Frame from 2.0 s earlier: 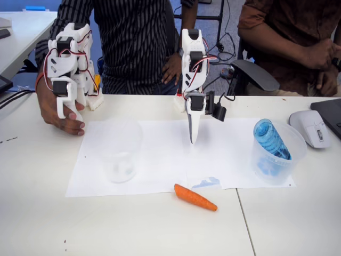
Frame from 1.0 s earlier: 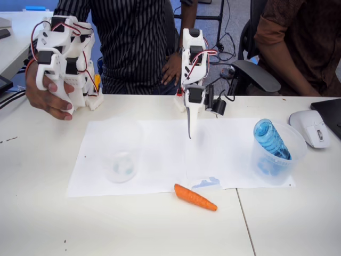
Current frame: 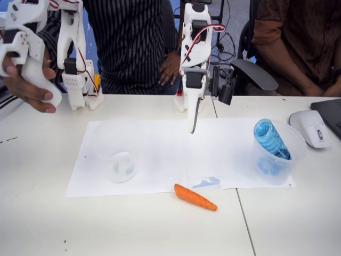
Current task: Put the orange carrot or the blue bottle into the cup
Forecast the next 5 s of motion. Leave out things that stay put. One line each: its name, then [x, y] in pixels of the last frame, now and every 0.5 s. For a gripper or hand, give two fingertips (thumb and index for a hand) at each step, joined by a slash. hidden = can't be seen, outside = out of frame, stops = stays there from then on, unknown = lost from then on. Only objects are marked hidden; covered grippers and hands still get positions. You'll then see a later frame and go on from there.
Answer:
robot gripper: [190, 132]/[192, 133] [175, 145]/[181, 141] [184, 170]/[189, 160] [182, 180]/[187, 168] [180, 190]/[186, 176] [178, 198]/[184, 183] [178, 200]/[185, 184] [176, 204]/[183, 186] [176, 207]/[184, 190] stops
hand of person in striped shirt (image left) on the left: [54, 75]/[13, 72] [31, 84]/[1, 86] [46, 105]/[2, 128] [45, 115]/[2, 143] [44, 125]/[1, 157] [44, 133]/[1, 168] [44, 135]/[1, 168] [46, 141]/[1, 179] [45, 140]/[1, 177] [46, 145]/[6, 184] [46, 144]/[19, 178]
hand of person in brown shirt (image left) on the left: [323, 91]/[318, 99] [323, 91]/[318, 99] [322, 93]/[318, 99] [326, 92]/[322, 99] [331, 92]/[326, 99] [335, 90]/[330, 98] [338, 84]/[334, 99] [333, 96]/[329, 115] [321, 113]/[322, 132] [318, 115]/[318, 133] [318, 115]/[319, 133]

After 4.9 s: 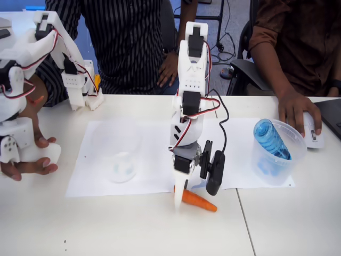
orange carrot: [193, 199] [193, 198] [193, 198] [193, 198] [194, 186] [195, 162] [191, 138] [163, 124] [136, 110] [118, 102] [112, 108]
robot gripper: [177, 209]/[184, 191] [180, 202]/[184, 191] [180, 202]/[184, 191] [180, 202]/[184, 191] [181, 188]/[185, 178] [183, 157]/[187, 150] [178, 128]/[183, 122] [153, 113]/[159, 110] [127, 98]/[135, 99] [110, 89]/[119, 92] [103, 94]/[114, 97]
hand of person in striped shirt (image left) on the left: [46, 144]/[19, 179] [45, 142]/[21, 175] [45, 137]/[17, 170] [44, 133]/[14, 166] [41, 105]/[9, 132] [37, 67]/[5, 78] [31, 37]/[1, 34] outside outside outside outside
hand of person in brown shirt (image left) on the left: [318, 115]/[318, 133] [320, 115]/[321, 132] [329, 67]/[328, 84] [338, 20]/[335, 36] outside outside [335, 29]/[332, 46] [335, 38]/[331, 55] [334, 47]/[331, 64] [333, 65]/[329, 80] [334, 92]/[328, 99]
hand of person in brown shirt (image right) on the right: [327, 95]/[330, 100] [327, 95]/[330, 100] [319, 61]/[319, 70] [312, 27]/[308, 40] [318, 25]/[314, 40] [324, 23]/[321, 41] [330, 25]/[326, 44] [327, 38]/[326, 57] [325, 51]/[326, 69] [323, 70]/[325, 86] [327, 85]/[330, 97]

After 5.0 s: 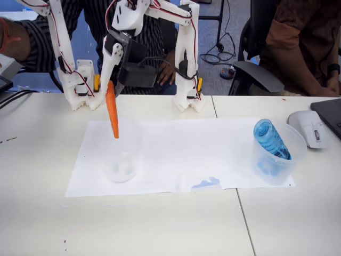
orange carrot: [112, 108] [119, 123] [119, 126] [116, 146] stops
robot gripper: [103, 94]/[114, 97] [109, 109]/[120, 110] [110, 112]/[120, 113] [99, 110]/[120, 113] [102, 111]/[120, 113] [127, 70]/[135, 75] [161, 59]/[165, 65] [187, 60]/[188, 67] [184, 104]/[185, 111] [187, 134]/[188, 135] [193, 137]/[193, 138]
hand of person in striped shirt (image left) on the left: outside outside outside outside outside [26, 8]/[18, 21] [47, 19]/[31, 13] [66, 37]/[43, 18] [72, 77]/[52, 71] [81, 97]/[66, 100] [83, 101]/[71, 106]
hand of person in brown shirt (image left) on the left: [334, 92]/[328, 99] outside outside outside outside [336, 92]/[330, 99] [338, 72]/[333, 84] [337, 64]/[332, 78] [328, 96]/[323, 101] stops
hand of person in brown shirt (image right) on the right: [327, 85]/[330, 97] [326, 85]/[329, 97] [326, 85]/[329, 97] [326, 83]/[329, 96] [326, 83]/[329, 96] [326, 84]/[330, 97] [328, 90]/[332, 98] [329, 94]/[333, 99] outside [331, 95]/[334, 100] [329, 95]/[333, 100]

